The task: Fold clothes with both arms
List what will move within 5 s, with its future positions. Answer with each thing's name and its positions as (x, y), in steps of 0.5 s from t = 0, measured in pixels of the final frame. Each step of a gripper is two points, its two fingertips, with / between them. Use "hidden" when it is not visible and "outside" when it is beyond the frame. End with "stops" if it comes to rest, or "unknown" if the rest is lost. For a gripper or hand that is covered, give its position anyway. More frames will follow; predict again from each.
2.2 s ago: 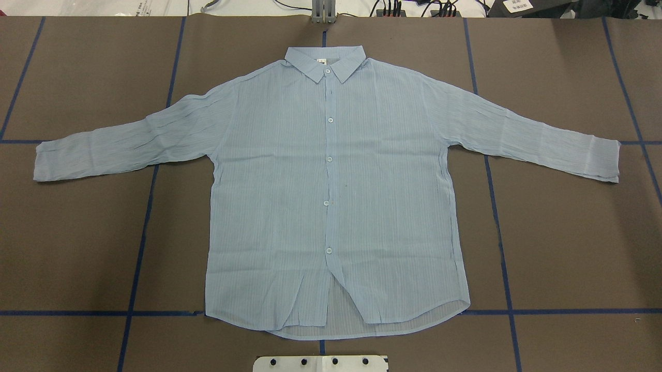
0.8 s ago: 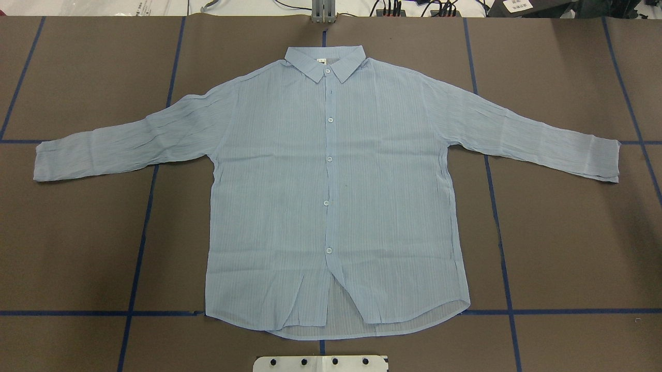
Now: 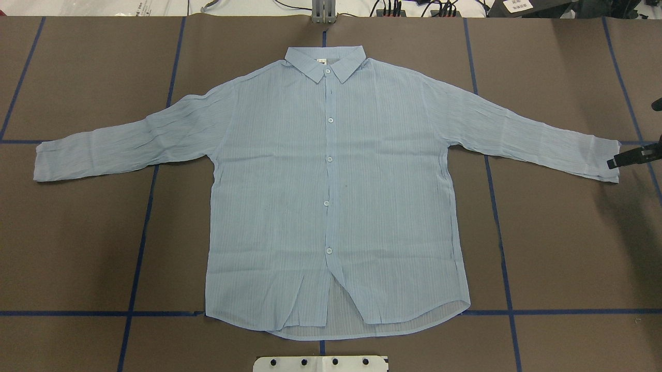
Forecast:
light blue button-up shirt: (330, 185) (330, 185) (330, 185) (328, 185) (322, 186) (315, 187) (307, 189) stops
robot's right gripper: (610, 165)/(641, 159) (599, 170)/(627, 165) (604, 168)/(610, 167) (596, 149)/(597, 149) (518, 85)/(518, 85) (388, 68)/(389, 68) (326, 90)/(327, 90) (288, 116)/(289, 116) (259, 130)/(273, 126) (243, 131)/(282, 125) (263, 120)/(305, 116)

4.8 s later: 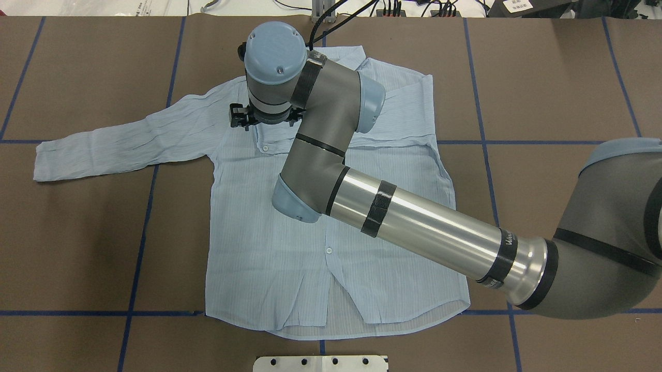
light blue button-up shirt: (305, 190) (305, 190) (305, 190) (305, 190) (305, 190) (305, 190) (306, 190) (312, 190) (323, 192) (332, 193) (333, 193)
robot's left gripper: outside outside/(28, 141) (18, 150)/(50, 150) (27, 152)/(53, 152) (33, 153)/(46, 153) (40, 153)/(40, 153) (50, 149)/(50, 149) (89, 117)/(90, 117) (183, 83)/(183, 83) (276, 68)/(277, 68) (306, 55)/(306, 55)
robot's right gripper: (250, 126)/(290, 122) (301, 109)/(342, 106) (356, 98)/(397, 92) (369, 96)/(409, 89) (372, 97)/(413, 90) (378, 101)/(418, 95) (382, 101)/(422, 94) (422, 98)/(462, 93) (493, 95)/(531, 89) (533, 93)/(572, 87) (537, 96)/(576, 90)

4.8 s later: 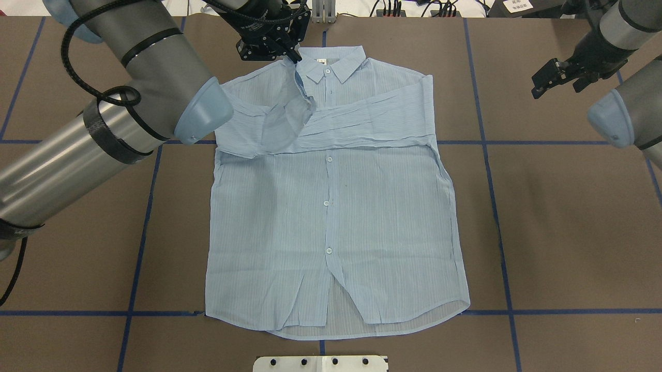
robot's left gripper: (297, 58)/(297, 58) (326, 63)/(326, 63) (359, 80)/(359, 80) (374, 104)/(374, 104) (392, 132)/(407, 118) (348, 142)/(378, 118) (275, 171)/(313, 150) (224, 194)/(267, 177) stops
robot's right gripper: (535, 95)/(574, 88) (539, 98)/(577, 92) (541, 101)/(579, 95) (539, 101)/(578, 95) (535, 102)/(573, 97) (511, 115)/(549, 112) (456, 183)/(496, 181) (445, 251)/(485, 252) (453, 278)/(492, 278) (455, 287)/(483, 288) (457, 297)/(474, 296)

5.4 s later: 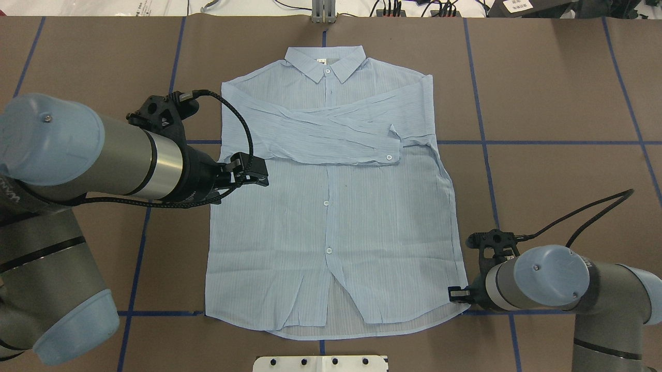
light blue button-up shirt: (334, 196) (334, 196) (334, 196) (334, 196) (334, 196) (334, 196) (334, 196) (333, 196) (333, 193) (333, 188) (333, 183)
robot's left gripper: (222, 197)/(265, 180) (221, 197)/(264, 181) (208, 221)/(250, 206) (199, 292)/(239, 282) (196, 303)/(226, 296) (196, 302)/(224, 295) (200, 302)/(221, 297) (205, 303)/(218, 300) (216, 302)/(216, 302) (208, 291)/(208, 291) (199, 284)/(199, 284)
robot's right gripper: (459, 299)/(472, 298) (461, 299)/(461, 299) (456, 296)/(456, 296) (453, 285)/(453, 285) (453, 279)/(453, 279) (455, 276)/(455, 276) (456, 275)/(456, 275) (457, 273)/(457, 273) (460, 265)/(460, 265) (466, 254)/(466, 254) (468, 253)/(468, 253)

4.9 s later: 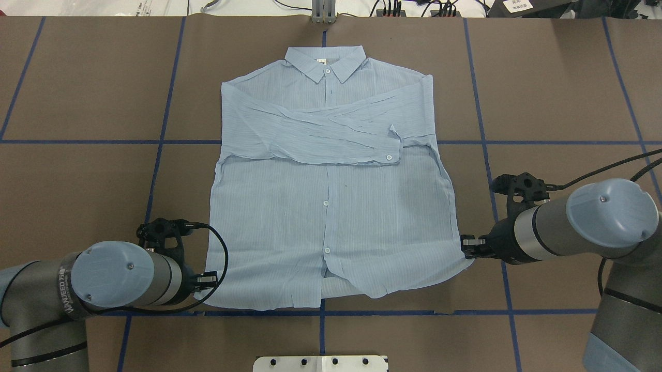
light blue button-up shirt: (333, 183) (333, 180) (331, 163) (330, 138) (330, 128) (328, 122) (329, 117) stops
robot's left gripper: (199, 285)/(199, 285) (201, 276)/(202, 276) (199, 232)/(200, 232) (187, 177)/(188, 177) (203, 123)/(203, 123) (208, 83)/(209, 83) (216, 69)/(216, 68) (208, 62)/(209, 61) (206, 62)/(207, 61) (194, 66)/(218, 55) (182, 67)/(215, 53)
robot's right gripper: (468, 253)/(468, 253) (468, 242)/(468, 242) (462, 195)/(462, 195) (461, 135)/(461, 135) (451, 96)/(451, 96) (440, 83)/(440, 83) (441, 70)/(441, 70) (436, 62)/(436, 62) (432, 64)/(432, 64) (430, 62)/(436, 63) (423, 68)/(455, 77)

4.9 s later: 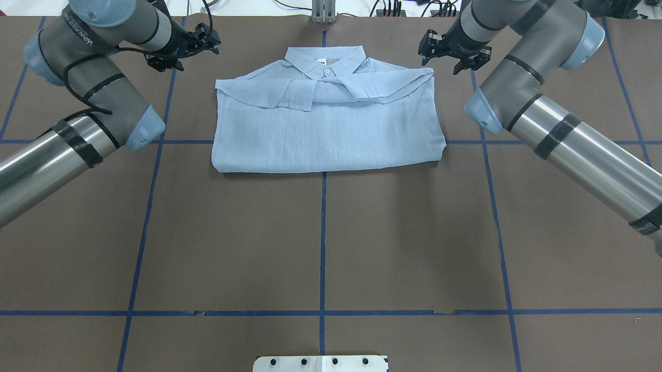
light blue button-up shirt: (328, 116) (328, 116) (328, 116) (328, 116) (345, 128) (369, 144) (396, 189) (424, 240) (436, 262) stops
robot's left gripper: (183, 67)/(216, 52) (176, 72)/(209, 57) (176, 73)/(209, 57) (175, 72)/(208, 57) (174, 71)/(207, 55) (166, 72)/(200, 55) (162, 76)/(197, 57) (171, 84)/(205, 65) (214, 130)/(249, 113) (262, 199)/(298, 182) (290, 220)/(323, 206)
robot's right gripper: (425, 65)/(452, 72) (421, 121)/(455, 127) (422, 142)/(455, 147) (428, 148)/(442, 150) (437, 154)/(437, 154) (476, 190)/(477, 190) (514, 285)/(514, 285) outside (427, 322)/(460, 311) (435, 231)/(474, 226) (450, 209)/(489, 207)

